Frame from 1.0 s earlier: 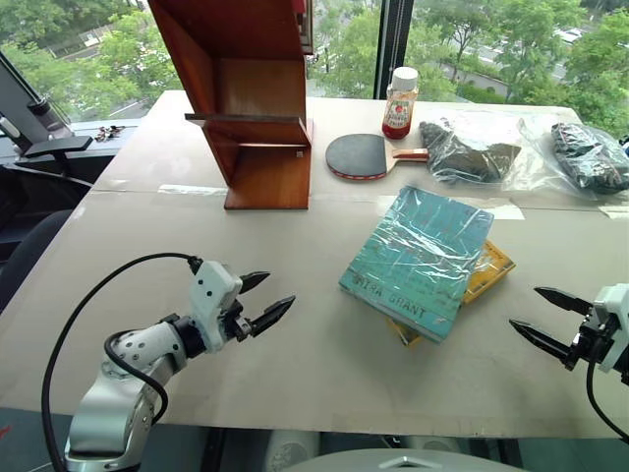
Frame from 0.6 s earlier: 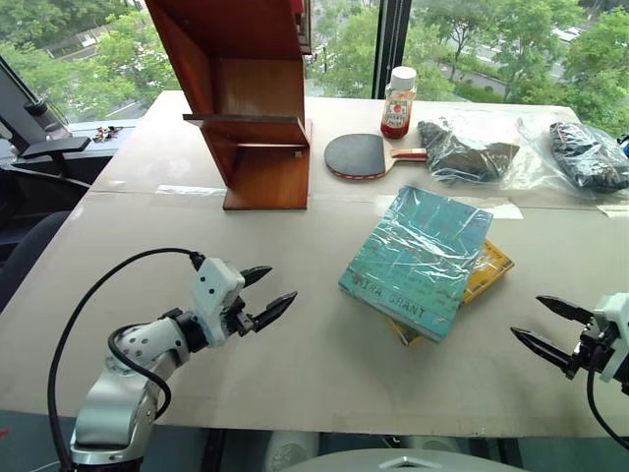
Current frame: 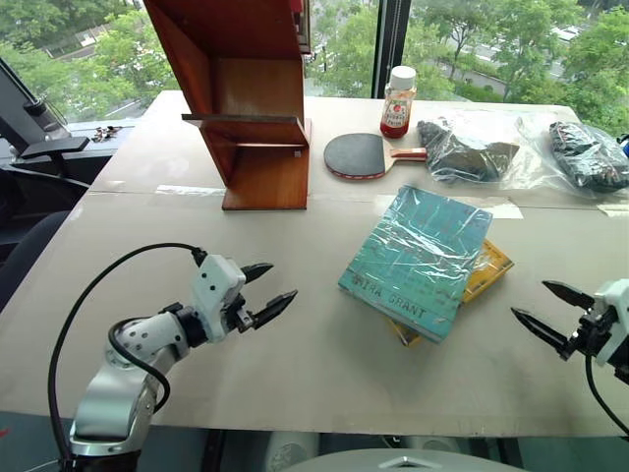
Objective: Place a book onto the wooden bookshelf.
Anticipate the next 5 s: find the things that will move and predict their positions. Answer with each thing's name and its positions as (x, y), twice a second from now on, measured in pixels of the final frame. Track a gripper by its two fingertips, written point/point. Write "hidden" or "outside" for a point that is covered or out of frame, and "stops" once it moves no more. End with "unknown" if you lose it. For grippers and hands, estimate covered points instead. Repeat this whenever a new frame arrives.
teal plastic-wrapped book: (419, 259) (419, 259) (414, 259) (409, 258) (399, 262) (385, 269) (382, 273) (382, 273) (382, 273) (420, 165) (399, 89)
left gripper: (274, 265)/(298, 290) (269, 237)/(286, 271) (262, 226)/(271, 266) (263, 226)/(271, 266) (261, 233)/(269, 274) (257, 248)/(262, 287) (264, 257)/(274, 293) (300, 284)/(313, 296) (351, 293)/(359, 293) (358, 222)/(365, 218) (326, 142)/(332, 144)
right gripper: (542, 281)/(511, 308) (538, 215)/(498, 235) (500, 210)/(477, 231) (489, 201)/(482, 208) (471, 199)/(467, 204) (445, 208)/(442, 214) (484, 206)/(471, 219) (534, 269)/(519, 319) (532, 287)/(516, 347) (529, 265)/(511, 323) (531, 202)/(514, 250)

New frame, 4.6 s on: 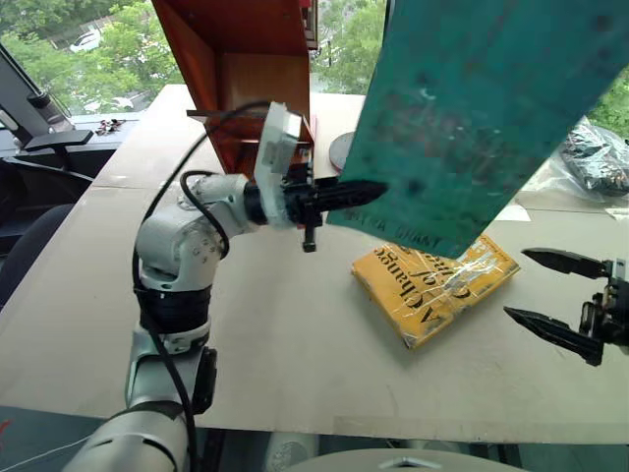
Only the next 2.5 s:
teal plastic-wrapped book: (466, 96) (382, 88) (299, 79) (266, 95) (252, 104) (261, 105)
left gripper: (379, 194)/(388, 187) (313, 129)/(318, 133) (246, 65)/(248, 79) (220, 87)/(221, 99) (195, 92)/(196, 105) (254, 209)/(282, 239)
right gripper: (521, 251)/(503, 308) (534, 189)/(516, 235) (546, 128)/(530, 162) (539, 134)/(522, 168) (542, 136)/(522, 170) (542, 246)/(515, 279)

